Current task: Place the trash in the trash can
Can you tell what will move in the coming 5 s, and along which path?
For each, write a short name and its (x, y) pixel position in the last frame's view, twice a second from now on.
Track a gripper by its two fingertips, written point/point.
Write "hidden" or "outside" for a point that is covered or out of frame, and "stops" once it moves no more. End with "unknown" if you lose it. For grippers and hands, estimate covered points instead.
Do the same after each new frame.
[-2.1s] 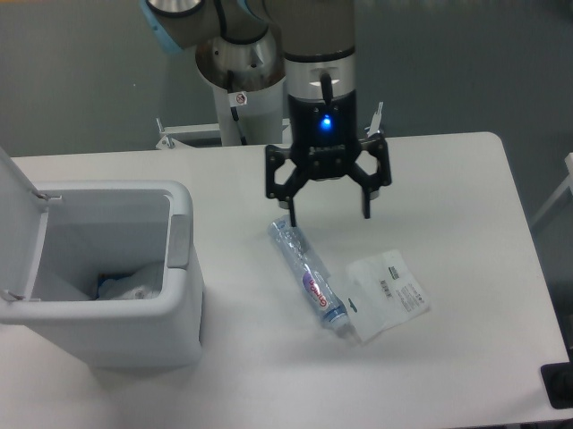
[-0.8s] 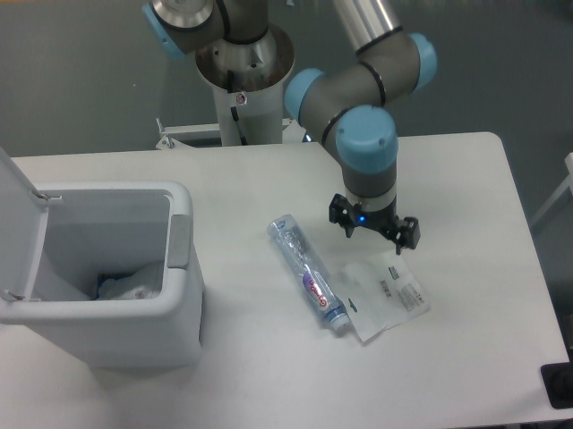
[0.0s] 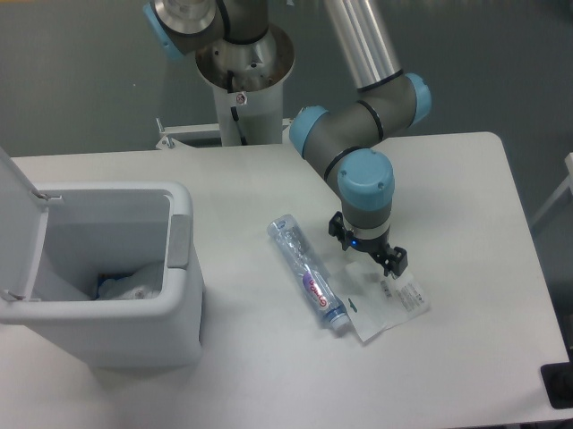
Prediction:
white plastic wrapper: (383, 294) (383, 294) (383, 299) (397, 316) (400, 314) (390, 288) (260, 213) (158, 195) (100, 216) (113, 256) (124, 288)
gripper: (394, 267)/(355, 244) (395, 274)/(355, 252) (390, 277)/(364, 264) (385, 276)/(385, 276) (421, 278)/(421, 278) (392, 270)/(392, 270) (254, 190)/(254, 190) (101, 156)/(101, 156) (100, 184)/(100, 184) (131, 204)/(107, 194) (147, 197)/(93, 174)

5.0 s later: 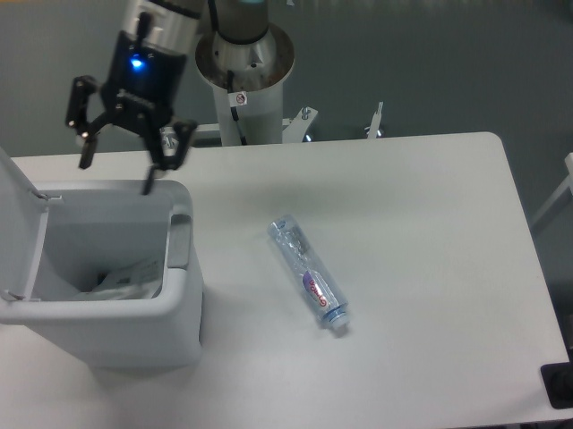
clear plastic bottle: (309, 273) (309, 273) (309, 273) (309, 273) (309, 273) (309, 273) (309, 273) (309, 273) (308, 273) (314, 273) (322, 259)
gripper: (147, 197)/(93, 174) (320, 202)/(258, 200) (370, 260)/(323, 269) (377, 278)/(335, 292) (373, 289)/(332, 305) (367, 295)/(325, 310) (360, 297)/(322, 310) (359, 299)/(323, 312) (356, 301)/(326, 312) (359, 303)/(333, 313) (385, 307)/(350, 315)

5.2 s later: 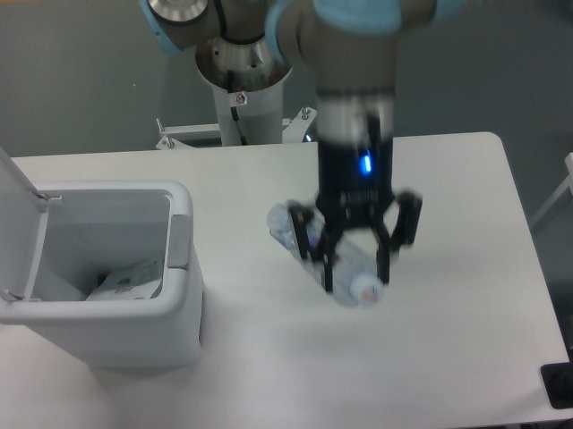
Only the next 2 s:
clear plastic bottle: (324, 253) (211, 241) (98, 230) (89, 240) (108, 256)
gripper: (387, 281)/(345, 288) (281, 224)/(222, 225) (115, 255)/(59, 246) (99, 290)/(48, 280) (126, 281)/(44, 264)

